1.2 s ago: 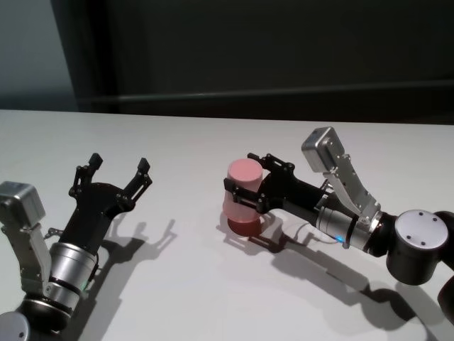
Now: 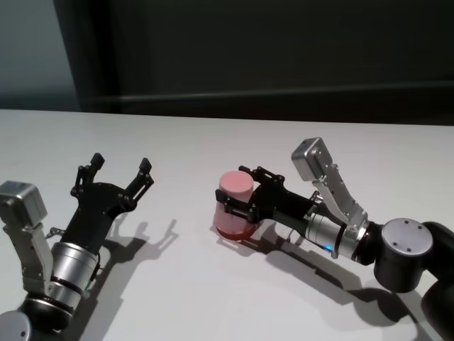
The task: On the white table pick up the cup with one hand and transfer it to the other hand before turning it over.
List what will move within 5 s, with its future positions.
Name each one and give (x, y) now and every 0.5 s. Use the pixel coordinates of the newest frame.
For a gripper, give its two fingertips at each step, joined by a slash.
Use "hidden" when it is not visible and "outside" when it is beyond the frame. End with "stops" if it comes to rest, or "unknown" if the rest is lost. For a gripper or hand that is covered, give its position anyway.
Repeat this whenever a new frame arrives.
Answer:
robot's right gripper: (217, 191)/(237, 172) (216, 196)/(238, 176) (215, 189)/(242, 165) (231, 153)/(265, 130) (268, 130)/(309, 113) (292, 134)/(336, 120) (304, 147)/(350, 134) (311, 155)/(358, 143) stops

